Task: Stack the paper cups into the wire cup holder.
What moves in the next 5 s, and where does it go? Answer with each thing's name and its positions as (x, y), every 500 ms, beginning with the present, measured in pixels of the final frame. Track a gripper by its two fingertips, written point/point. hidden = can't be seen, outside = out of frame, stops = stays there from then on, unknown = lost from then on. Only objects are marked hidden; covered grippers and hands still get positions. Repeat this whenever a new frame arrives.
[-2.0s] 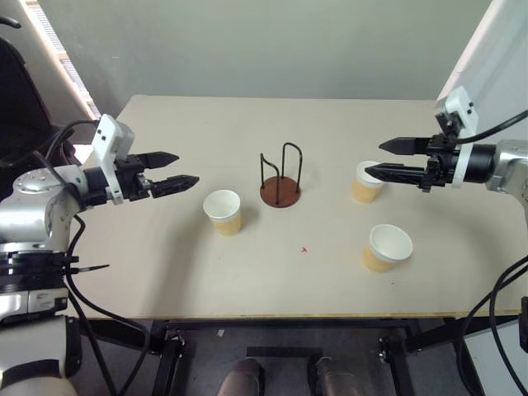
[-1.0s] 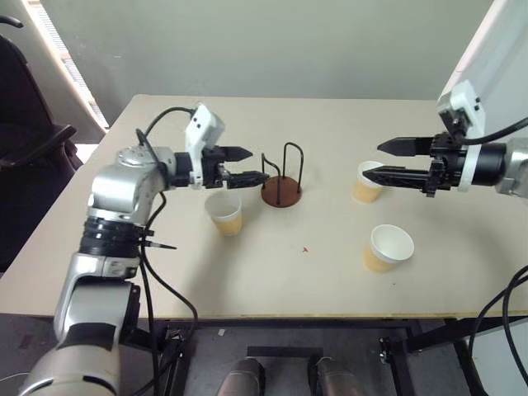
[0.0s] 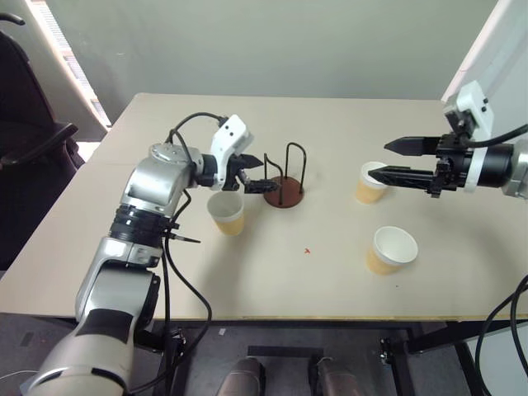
wire cup holder with wooden base: (283, 178) (283, 178) (283, 178) (283, 176) (314, 187) (326, 222) (318, 231) (316, 239) stops
left gripper: (264, 163)/(280, 186) (266, 176)/(284, 198) (279, 168)/(293, 190) (282, 172)/(284, 176) (306, 182)/(307, 186) (320, 215)/(320, 219) (315, 226)/(315, 230) (312, 236)/(311, 248) (277, 201)/(282, 235) (245, 156)/(255, 190) (243, 161)/(252, 194)
right gripper: (384, 147)/(368, 172) (384, 144)/(369, 170) (384, 149)/(368, 174) (389, 150)/(371, 176) (411, 165)/(396, 196) (429, 149)/(413, 181) (416, 155)/(403, 190) (403, 153)/(393, 188) (387, 151)/(377, 182) (373, 168)/(365, 196) (373, 175)/(367, 194)

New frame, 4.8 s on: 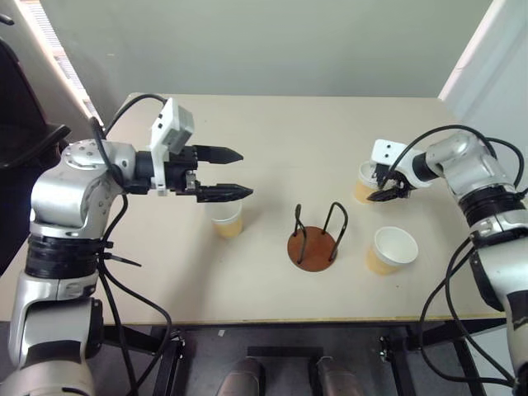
yellow and white paper cup: (371, 181) (371, 181) (342, 175) (328, 191) (319, 222) (314, 235) stops
yellow and white paper cup: (224, 212) (224, 212) (224, 212) (224, 212) (224, 212) (224, 212) (224, 212) (224, 212) (225, 213) (271, 181) (306, 181)
left gripper: (243, 158)/(253, 191) (243, 164)/(251, 197) (240, 177)/(245, 211) (241, 182)/(246, 216) (243, 180)/(249, 213) (231, 185)/(235, 221) (213, 194)/(214, 232) (226, 206)/(227, 243) (233, 219)/(234, 225) (273, 186)/(276, 196) (305, 185)/(308, 197)
right gripper: (374, 172)/(366, 198) (372, 180)/(368, 187) (350, 176)/(346, 188) (337, 195)/(334, 206) (324, 199)/(330, 225) (318, 181)/(325, 217) (318, 165)/(321, 200) (318, 163)/(320, 199) (325, 166)/(327, 202) (361, 172)/(361, 206) (387, 170)/(385, 204)

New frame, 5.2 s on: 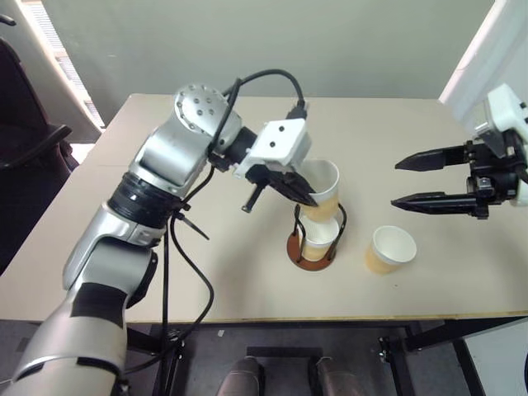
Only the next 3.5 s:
yellow and white paper cup: (318, 190) (321, 206) (321, 225) stops
yellow and white paper cup: (389, 249) (389, 249) (389, 249) (389, 249) (389, 249) (389, 247) (365, 219) (340, 190)
left gripper: (315, 193)/(318, 205) (319, 210)/(321, 221) (333, 206)/(322, 230) (318, 186)/(303, 224) (287, 171)/(278, 211) (262, 160)/(258, 201) (263, 167)/(258, 209) (265, 173)/(258, 216)
right gripper: (394, 167)/(391, 202) (396, 168)/(391, 204) (397, 174)/(392, 211) (393, 197)/(387, 228) (387, 226)/(383, 250) (384, 252)/(380, 262) (364, 224)/(360, 236) (344, 196)/(339, 209)

